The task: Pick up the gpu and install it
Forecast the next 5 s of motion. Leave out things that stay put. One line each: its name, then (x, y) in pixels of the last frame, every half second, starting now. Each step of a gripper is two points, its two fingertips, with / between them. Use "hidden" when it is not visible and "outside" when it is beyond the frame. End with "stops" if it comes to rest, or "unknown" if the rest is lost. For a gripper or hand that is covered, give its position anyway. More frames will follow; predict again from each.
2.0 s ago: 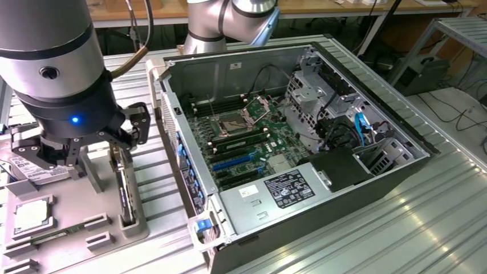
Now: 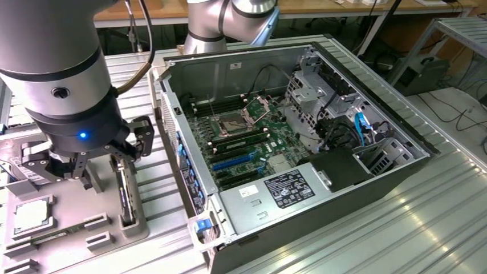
gripper: (132, 170)/(92, 183) (133, 171)/(93, 183) (134, 172)/(95, 184) (135, 173)/(97, 185) (136, 173)/(98, 184) (136, 171)/(98, 182) stops

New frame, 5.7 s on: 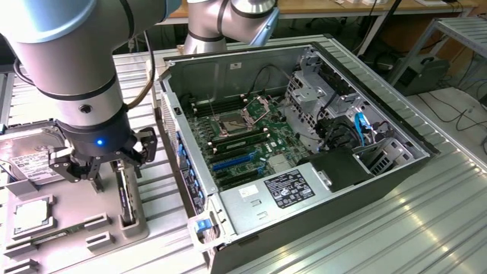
graphics card: (124, 190) (124, 190) (124, 190) (124, 190) (124, 190) (122, 188) (118, 183) (116, 180) (114, 177) (113, 175) (112, 172)
gripper: (137, 174)/(103, 184) (138, 175)/(103, 185) (138, 178)/(104, 188) (139, 181)/(106, 191) (140, 182)/(107, 192) (131, 188)/(120, 192) (124, 178)/(112, 181) (122, 172)/(110, 176) stops

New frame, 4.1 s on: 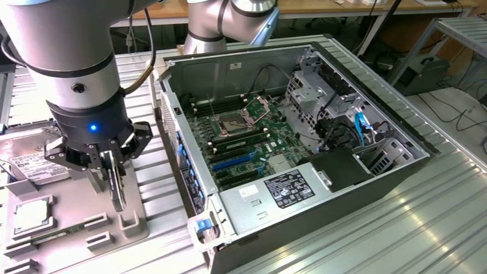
graphics card: (114, 177) (113, 174) (112, 172) (111, 170) (110, 167) (109, 166) (108, 165) (107, 163) (107, 162) (106, 160) (105, 158)
gripper: (121, 172)/(109, 175) (121, 172)/(109, 175) (121, 171)/(109, 174) (120, 168)/(107, 171) (118, 163)/(105, 166) (117, 161)/(104, 165) (116, 160)/(103, 163) (116, 158)/(103, 161) (116, 158)/(102, 161) (114, 155)/(101, 158) (114, 153)/(100, 156)

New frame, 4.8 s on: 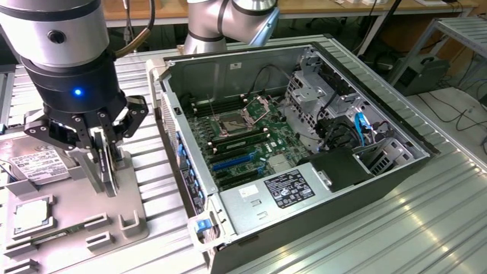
graphics card: (105, 158) (105, 156) (104, 154) (103, 152) (102, 149) (101, 147) (101, 146) (100, 144) (100, 142) (99, 139) (98, 137)
gripper: (114, 154)/(100, 157) (113, 152)/(100, 155) (113, 150)/(99, 153) (112, 148)/(98, 151) (111, 146)/(97, 149) (110, 144)/(96, 147) (110, 143)/(95, 146) (109, 141)/(95, 144) (109, 140)/(94, 143) (108, 138)/(93, 141) (107, 135)/(92, 139)

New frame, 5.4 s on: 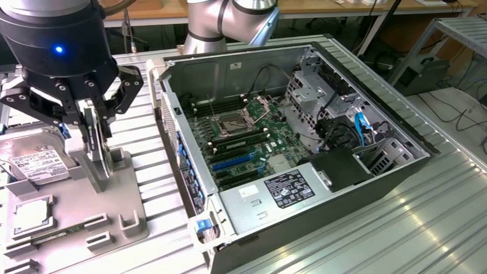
graphics card: (97, 135) (96, 132) (96, 131) (95, 130) (94, 128) (94, 126) (93, 125) (93, 124) (92, 123) (91, 121) (90, 119)
gripper: (106, 134)/(91, 137) (105, 132)/(90, 135) (105, 130)/(90, 133) (105, 130)/(89, 133) (104, 129)/(89, 132) (104, 127)/(88, 130) (103, 126)/(87, 129) (103, 125)/(87, 128) (102, 124)/(86, 127) (102, 123)/(86, 126) (101, 120)/(85, 123)

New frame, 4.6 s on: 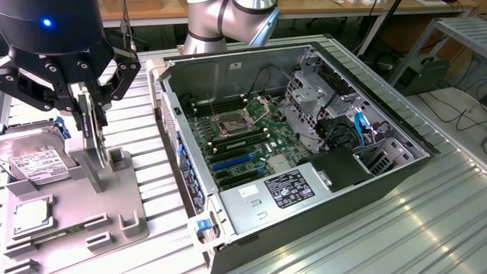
graphics card: (91, 121) (90, 118) (89, 116) (88, 112) (86, 107) (84, 102) (82, 99) (80, 96) (79, 94) (81, 93) (84, 93)
gripper: (102, 122)/(86, 125) (101, 120)/(84, 123) (100, 118)/(83, 121) (99, 115)/(82, 118) (97, 110)/(80, 113) (95, 106)/(78, 109) (93, 101)/(75, 104) (91, 97)/(73, 100) (91, 96)/(73, 99) (92, 96)/(74, 99) (95, 95)/(77, 98)

